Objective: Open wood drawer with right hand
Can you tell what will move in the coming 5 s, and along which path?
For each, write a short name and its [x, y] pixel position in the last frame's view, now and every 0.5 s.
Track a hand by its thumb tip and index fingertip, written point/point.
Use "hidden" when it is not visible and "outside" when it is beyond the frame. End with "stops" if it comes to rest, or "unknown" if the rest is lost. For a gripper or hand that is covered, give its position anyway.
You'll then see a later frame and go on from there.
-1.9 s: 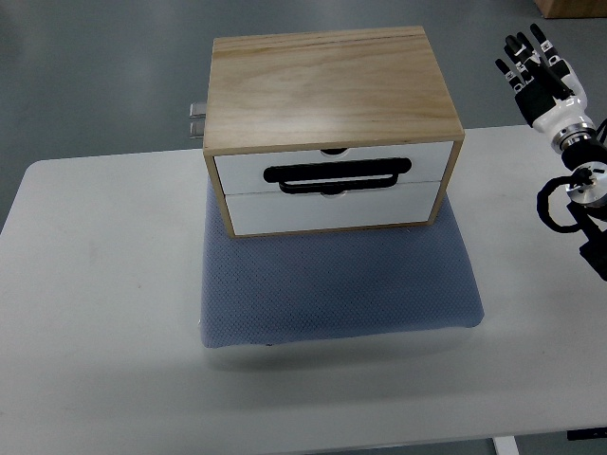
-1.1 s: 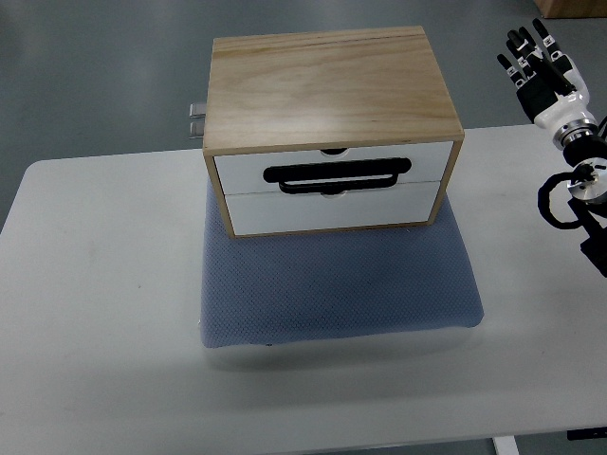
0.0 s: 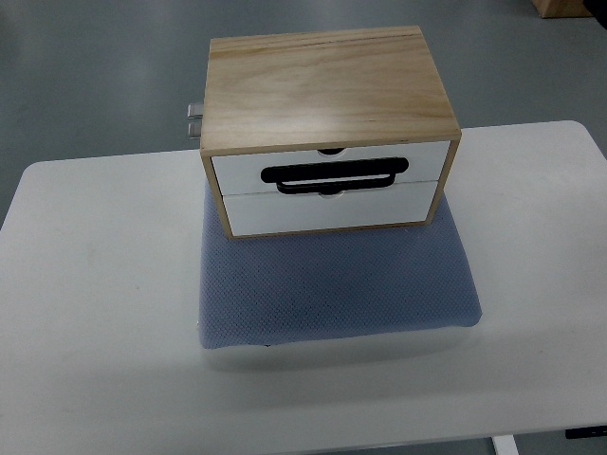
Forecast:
black and white robot hand: outside [468, 3]/[417, 0] [423, 11]/[356, 0] [380, 64]/[300, 1] [384, 122]/[317, 63] [378, 199]/[303, 148] [377, 234]/[305, 188] [376, 224]/[310, 176] [379, 223]/[318, 173] [375, 225]/[319, 173] [368, 227]/[316, 174]

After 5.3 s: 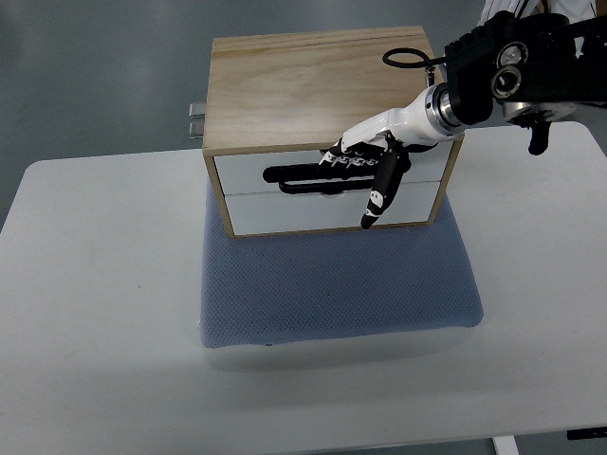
white-fronted wooden drawer with black handle: [334, 168] [335, 172] [336, 176] [338, 188] [340, 195] [340, 199] stops
black and white robot hand: [364, 227]/[314, 173] [368, 236]/[316, 183] [373, 245]/[318, 193] [382, 266]/[322, 219] [392, 279]/[324, 232] [393, 290]/[322, 245] [394, 291]/[321, 245] [390, 283]/[318, 234] [348, 211]/[266, 146] [323, 168]/[235, 93] outside

